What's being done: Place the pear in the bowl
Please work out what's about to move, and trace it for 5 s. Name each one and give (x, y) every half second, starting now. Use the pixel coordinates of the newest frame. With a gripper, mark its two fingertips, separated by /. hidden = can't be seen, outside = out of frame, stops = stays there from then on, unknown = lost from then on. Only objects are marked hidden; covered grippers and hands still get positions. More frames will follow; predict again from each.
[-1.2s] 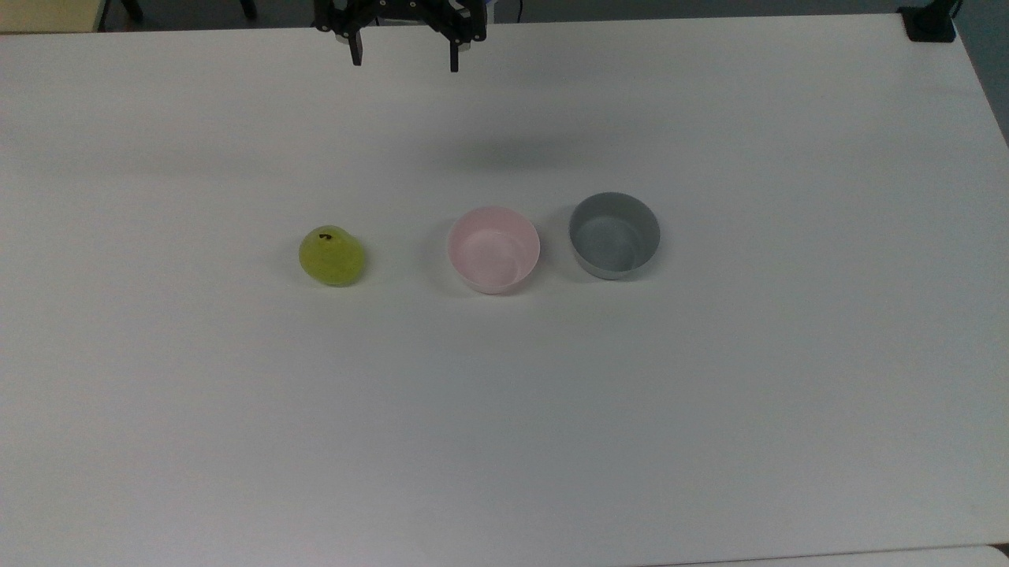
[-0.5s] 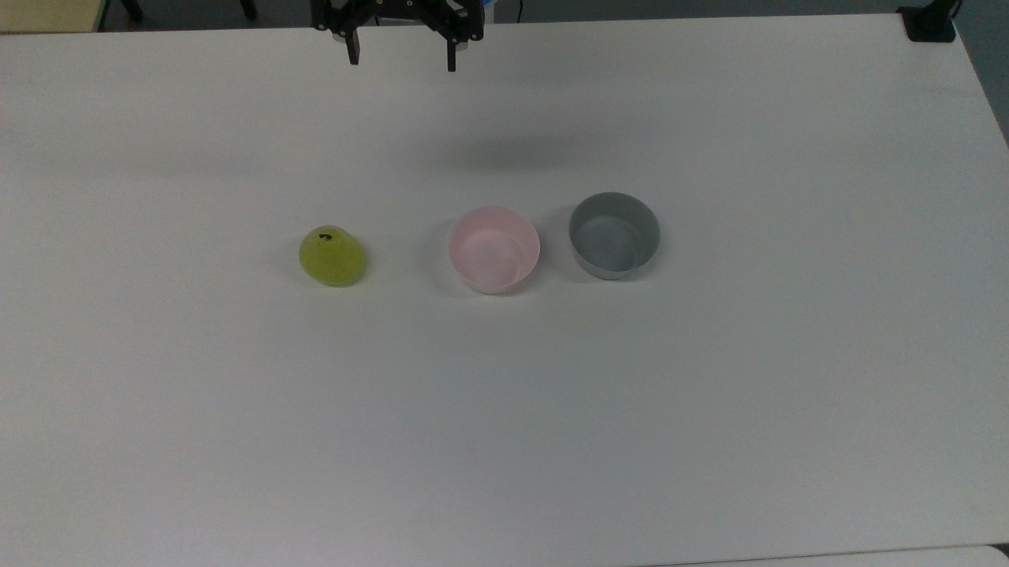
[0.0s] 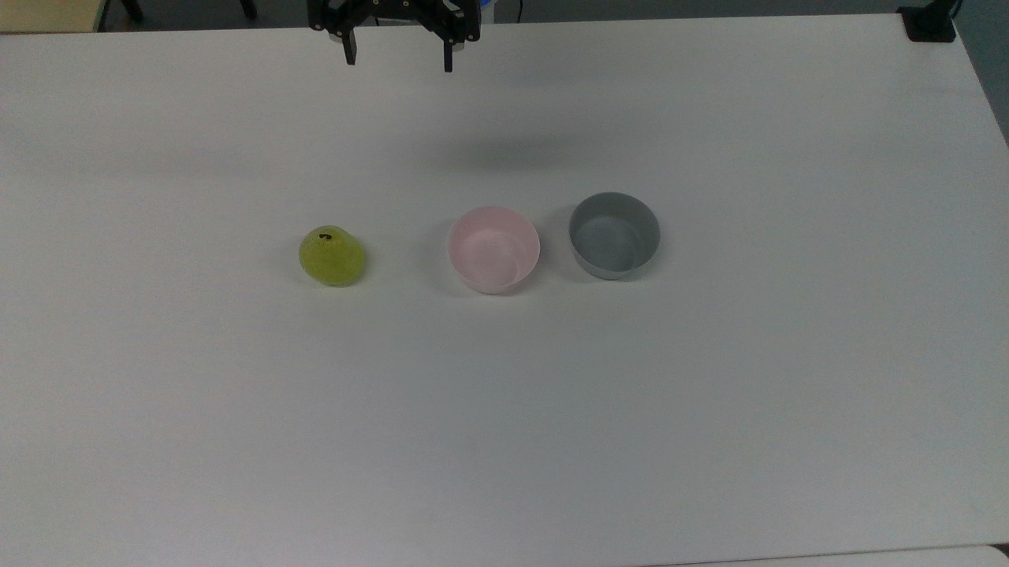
green pear: (333, 255) (333, 255) (333, 255) (333, 255) (333, 255) (333, 255) (333, 256) (325, 242) (302, 197) (363, 184) (443, 198)
black robot gripper: (352, 65)/(448, 71) (304, 70)/(400, 73) (256, 119)/(349, 116) (266, 196)/(353, 191) (281, 244)/(360, 237) (291, 258)/(366, 251) (296, 265)/(367, 258) (289, 252)/(360, 245) (262, 207)/(342, 203) (321, 195)/(404, 189) (404, 209)/(482, 202)

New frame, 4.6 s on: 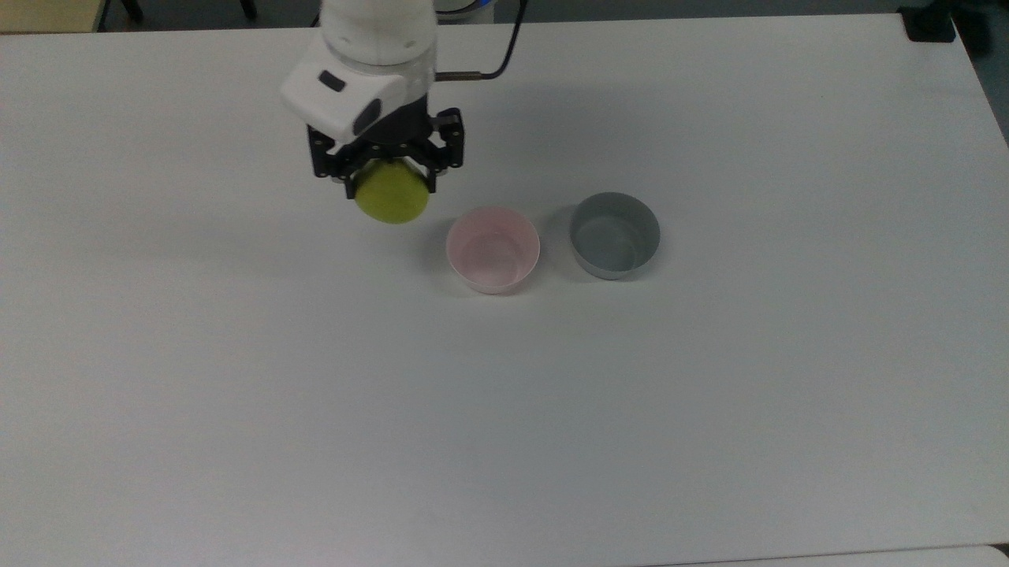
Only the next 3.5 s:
green pear: (391, 187) (459, 202) (503, 219) (502, 237) (496, 245) (487, 253) stops
black robot gripper: (350, 198)/(432, 192) (421, 212)/(497, 206) (468, 228)/(539, 222) (468, 245)/(536, 239) (463, 251)/(532, 245) (459, 251)/(532, 246) (446, 214)/(524, 210) (392, 149)/(481, 155)

